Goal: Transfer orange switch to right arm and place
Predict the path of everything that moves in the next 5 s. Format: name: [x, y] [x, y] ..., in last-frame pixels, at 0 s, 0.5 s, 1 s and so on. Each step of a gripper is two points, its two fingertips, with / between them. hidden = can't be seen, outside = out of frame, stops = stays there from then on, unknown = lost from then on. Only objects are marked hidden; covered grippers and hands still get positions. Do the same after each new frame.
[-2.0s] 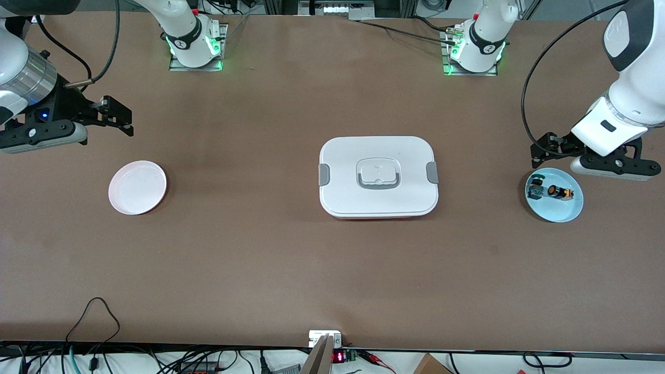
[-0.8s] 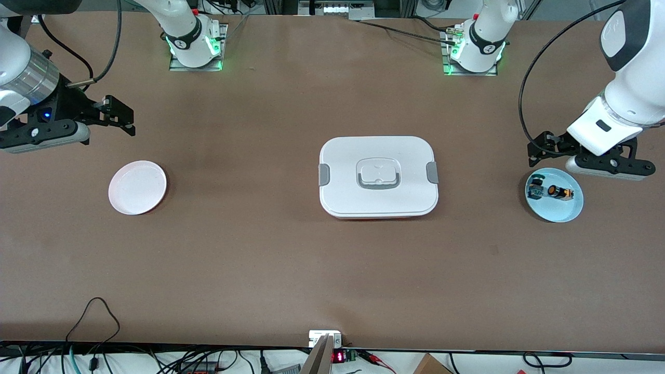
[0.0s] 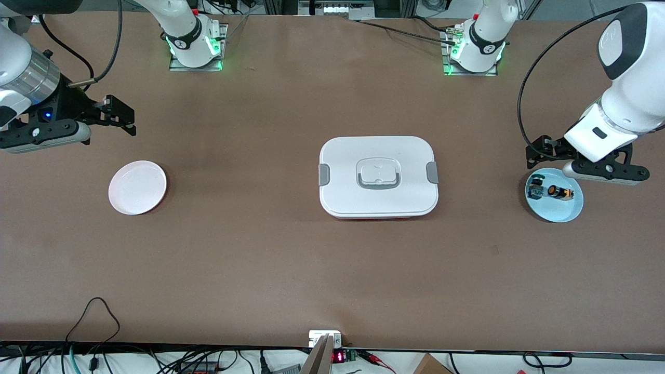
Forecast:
robot's left gripper: [529, 166]/[568, 171] [522, 160]/[560, 165] [544, 163]/[583, 166] [532, 174]/[568, 178] [552, 182]/[586, 186] [563, 185]/[592, 192] [561, 187]/[587, 195] [554, 190]/[578, 198] [553, 192]/[577, 199] [550, 191]/[573, 198] [548, 189]/[570, 196]

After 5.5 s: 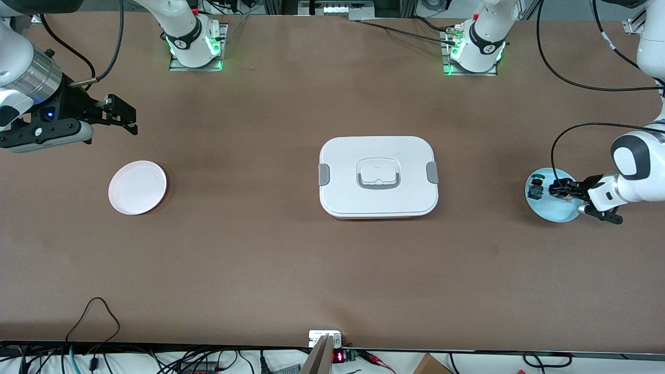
orange and black switch: [561, 192] [561, 196] [545, 197] [484, 185] [415, 175] [339, 164] [296, 159] [294, 160] stops
robot's left gripper: [550, 189]/[567, 195] [555, 189]/[571, 197] [537, 195]/[553, 207] [480, 180]/[491, 197] [399, 158]/[405, 179] [320, 144]/[324, 168] [290, 143]/[289, 169] stops
robot's right gripper: [92, 140]/[134, 132] [92, 140]/[134, 132] [92, 140]/[134, 132] [92, 139]/[134, 131] [92, 139]/[134, 131] [92, 140]/[134, 132] [151, 142]/[183, 130] [215, 163]/[224, 158] [266, 176]/[268, 175] [284, 170]/[284, 173] [283, 163]/[282, 170]

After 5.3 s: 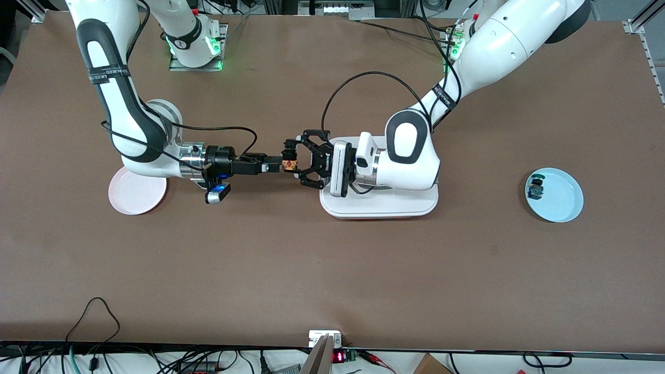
orange and black switch: [290, 160] [289, 160] [289, 160] [288, 160] [287, 160] [247, 158] [198, 154] [170, 172] [142, 190] stops
robot's left gripper: [286, 142]/[285, 168] [286, 142]/[285, 168] [285, 142]/[284, 168] [285, 143]/[284, 169] [285, 141]/[284, 171] [286, 141]/[286, 176] [296, 141]/[296, 176] [312, 140]/[316, 172] [343, 138]/[350, 169] [384, 134]/[401, 161] [428, 131]/[459, 152]
robot's right gripper: [283, 160]/[281, 166] [292, 156]/[290, 162] [294, 157]/[293, 161] [294, 159]/[294, 162] [293, 161]/[292, 164] [270, 164]/[271, 165] [199, 158]/[204, 157] [138, 177]/[148, 174] [138, 196]/[147, 193] stops

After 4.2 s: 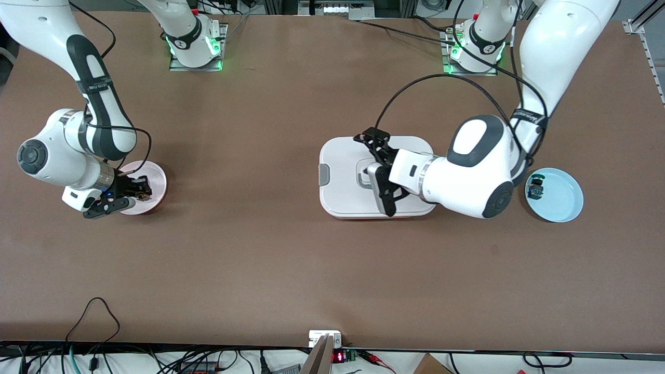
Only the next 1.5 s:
robot's left gripper: [357, 138]/[365, 167] [397, 132]/[418, 158] [444, 133]/[479, 150] [509, 154]/[551, 159]
robot's right gripper: [139, 195]/[149, 192] [140, 194]/[149, 191] [131, 197]/[151, 191] [117, 181]/[147, 172]

